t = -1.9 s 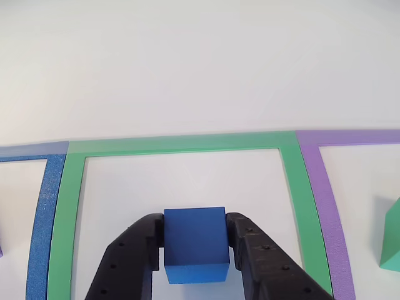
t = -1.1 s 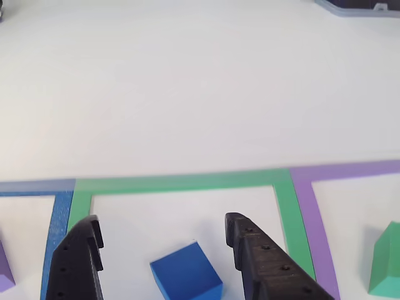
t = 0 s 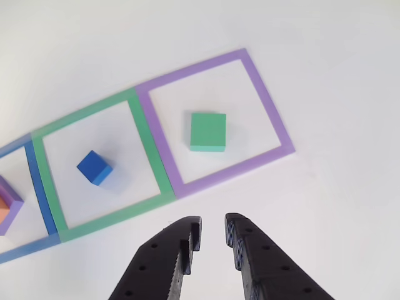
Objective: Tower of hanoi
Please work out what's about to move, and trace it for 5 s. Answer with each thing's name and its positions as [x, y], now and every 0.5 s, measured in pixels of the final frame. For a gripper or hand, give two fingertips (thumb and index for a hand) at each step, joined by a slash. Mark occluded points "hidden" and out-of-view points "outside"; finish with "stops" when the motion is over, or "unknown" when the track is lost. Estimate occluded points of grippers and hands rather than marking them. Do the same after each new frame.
small blue cube: [94, 167] [35, 199] [7, 254] hidden hidden hidden hidden hidden hidden [107, 207] [187, 169]
green block: [208, 132] [150, 138] [132, 183] [133, 202] [140, 213] [154, 220] [173, 226] [179, 227] stops
orange block: [2, 209] hidden hidden hidden hidden hidden hidden hidden hidden [1, 238] [64, 175]
large purple block: [5, 205] hidden hidden hidden hidden hidden hidden hidden hidden [5, 232] [74, 173]
black two-finger gripper: [199, 217]/[229, 214] [78, 218]/[229, 214] [45, 224]/[229, 214] [39, 225]/[229, 214] [39, 225]/[229, 214] [49, 223]/[229, 214] [73, 219]/[229, 214] [116, 216]/[230, 214] [133, 214]/[231, 214] stops

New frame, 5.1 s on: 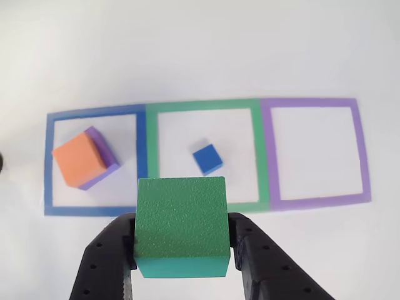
small blue cube: [208, 159] [272, 172] [320, 257] hidden hidden hidden hidden hidden [267, 246] [223, 174] [174, 197]
green block: [182, 227] [182, 227] [182, 227] [182, 227] [182, 227] [182, 227] [179, 232] [166, 281] [124, 215] [94, 157] [11, 195]
orange block: [79, 159] [146, 141] [152, 214] [167, 273] [182, 260] [183, 252] [181, 251] [167, 282] [130, 217] [101, 161] [25, 201]
large purple block: [91, 158] [154, 142] [163, 211] [180, 269] [190, 264] [191, 258] [188, 257] [177, 280] [138, 214] [109, 160] [39, 199]
black two-finger gripper: [133, 214]/[231, 214] [133, 214]/[231, 214] [133, 214]/[231, 214] [133, 214]/[231, 214] [133, 214]/[231, 214] [133, 214]/[231, 214] [104, 216]/[230, 214] [120, 216]/[229, 214] [199, 217]/[229, 214] [199, 217]/[229, 214] [82, 217]/[229, 214]

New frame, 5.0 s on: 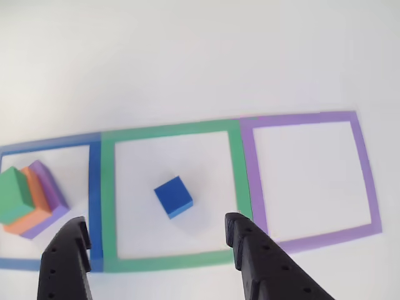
small blue cube: [174, 197] [131, 194] [134, 194] [137, 205] [151, 220] [158, 245] [174, 245] [187, 243] [193, 243] [196, 241] [196, 241]
orange block: [25, 201] hidden hidden hidden hidden hidden hidden hidden hidden hidden [2, 278]
large purple block: [39, 199] hidden hidden hidden hidden hidden hidden hidden hidden hidden [11, 259]
black two-finger gripper: [82, 217]/[229, 214] [61, 221]/[229, 214] [61, 221]/[229, 214] [61, 221]/[229, 214] [61, 221]/[229, 214] [61, 221]/[229, 214] [69, 220]/[229, 214] [103, 216]/[229, 214] [143, 214]/[229, 214] [160, 214]/[231, 214] [160, 214]/[231, 214]

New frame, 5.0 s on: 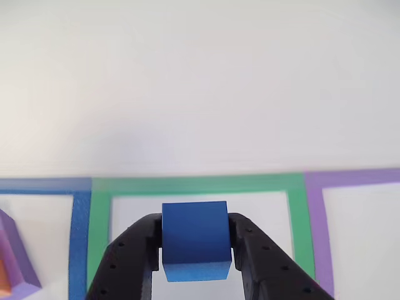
small blue cube: [196, 241] [196, 241] [196, 241] [196, 241] [196, 241] [196, 241] [196, 241] [195, 264] [185, 257] [149, 174] [97, 115]
green block: hidden [69, 176] [141, 129] [166, 174] [168, 232] [182, 249] [195, 260] [194, 276] [185, 258] [152, 180] [104, 124]
orange block: [2, 278] [81, 178] [144, 134] [168, 181] [170, 242] [186, 260] [196, 273] [193, 283] [184, 259] [154, 183] [111, 131]
large purple block: [11, 259] [92, 175] [151, 136] [176, 180] [179, 246] [195, 263] [201, 278] [198, 285] [188, 256] [161, 181] [120, 131]
black two-finger gripper: [160, 214]/[231, 214] [160, 214]/[231, 214] [160, 214]/[231, 214] [160, 214]/[231, 214] [160, 214]/[231, 214] [160, 214]/[231, 214] [160, 214]/[231, 214] [125, 214]/[229, 214] [160, 216]/[229, 214] [199, 217]/[229, 214] [198, 217]/[229, 214]

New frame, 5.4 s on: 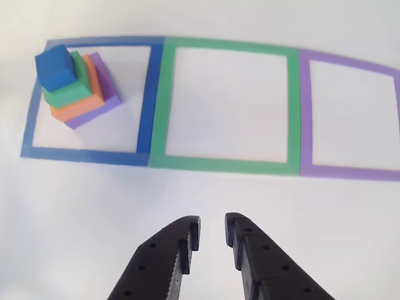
small blue cube: [56, 68] hidden [2, 239] [27, 268] [55, 292] [66, 297] stops
green block: [66, 80] [16, 124] [13, 214] [48, 260] [80, 283] [91, 289] stops
orange block: [76, 89] [34, 129] [36, 212] [70, 253] [100, 272] [110, 276] stops
large purple block: [87, 91] [54, 128] [58, 203] [90, 238] [117, 253] [126, 257] stops

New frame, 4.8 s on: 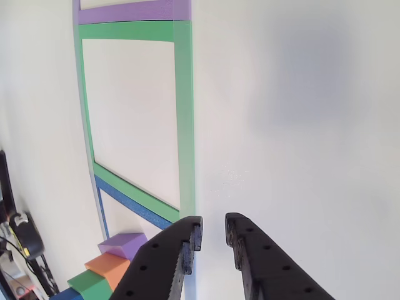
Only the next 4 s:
small blue cube: [66, 297] [66, 297] [66, 297] [66, 297] [66, 297] [64, 296] [41, 289] hidden hidden
green block: [91, 289] [91, 289] [91, 289] [91, 289] [91, 289] [90, 287] [66, 280] [14, 66] hidden
orange block: [110, 276] [110, 276] [110, 276] [110, 276] [110, 276] [110, 274] [91, 270] [38, 63] hidden
large purple block: [126, 257] [126, 257] [126, 257] [126, 257] [126, 257] [127, 257] [112, 256] [70, 58] hidden
human hand: outside outside outside [131, 265]/[106, 245] [133, 265]/[102, 245] [142, 257]/[104, 244] [133, 252]/[90, 234] outside outside

